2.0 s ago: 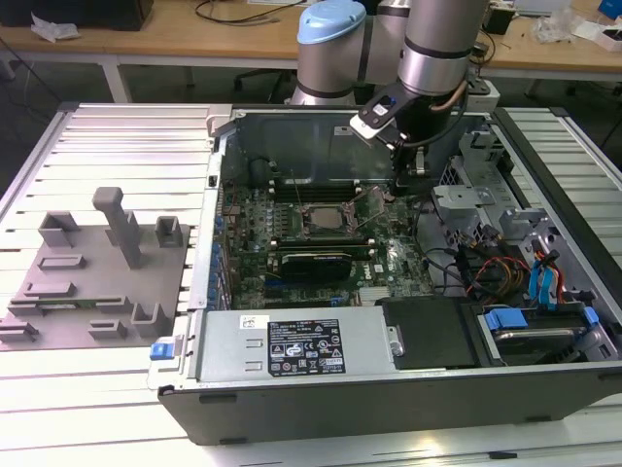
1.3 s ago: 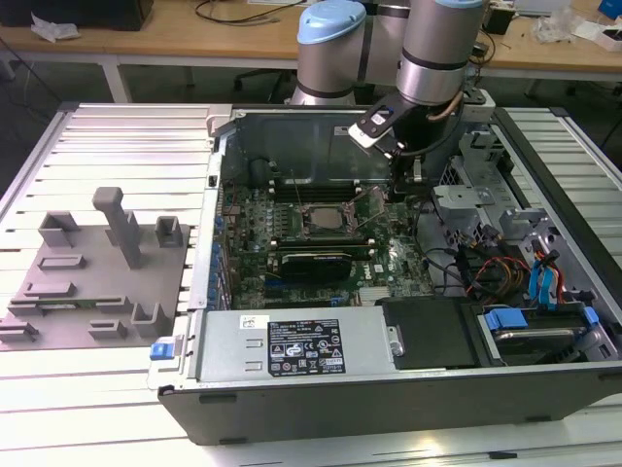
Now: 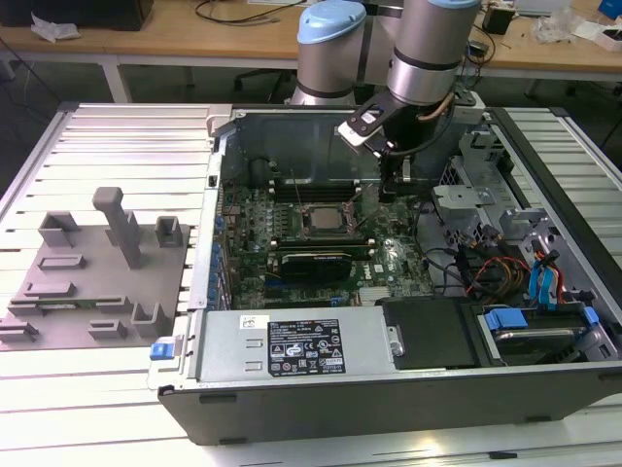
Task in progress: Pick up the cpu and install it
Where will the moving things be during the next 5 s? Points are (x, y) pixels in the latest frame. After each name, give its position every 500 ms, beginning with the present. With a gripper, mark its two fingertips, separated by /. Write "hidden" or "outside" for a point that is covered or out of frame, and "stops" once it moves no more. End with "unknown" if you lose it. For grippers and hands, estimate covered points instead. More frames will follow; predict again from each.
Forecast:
metal CPU socket load plate: (364, 205) (362, 204) (359, 203) (355, 201) (352, 201) (340, 209) (328, 218) stops
gripper: (383, 201)/(383, 201) (379, 201)/(379, 201) (374, 201)/(374, 201) (366, 201)/(366, 200) (364, 201)/(364, 200) (359, 200)/(359, 200) (355, 200)/(355, 200) (352, 200)/(352, 200) (345, 201)/(345, 201) (338, 203)/(338, 203) (338, 204)/(338, 203)

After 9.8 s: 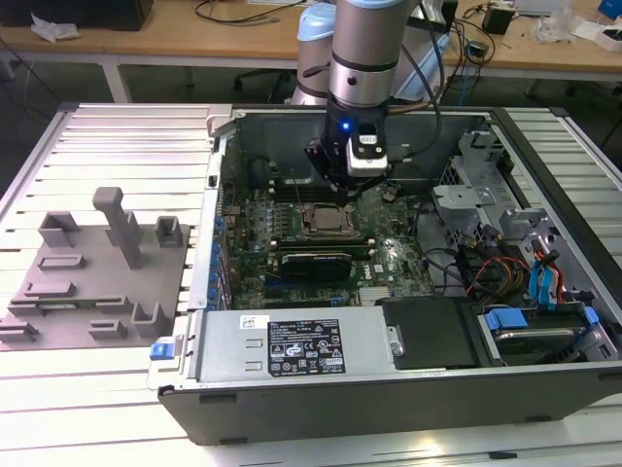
gripper: (342, 205)/(341, 205) (342, 205)/(342, 205) (343, 205)/(343, 205) (343, 205)/(343, 205) (344, 205)/(343, 205) (332, 207)/(331, 207) (328, 208)/(327, 208) (326, 209)/(325, 209) (320, 211)/(320, 211) (316, 212)/(316, 212) (311, 214)/(311, 214)

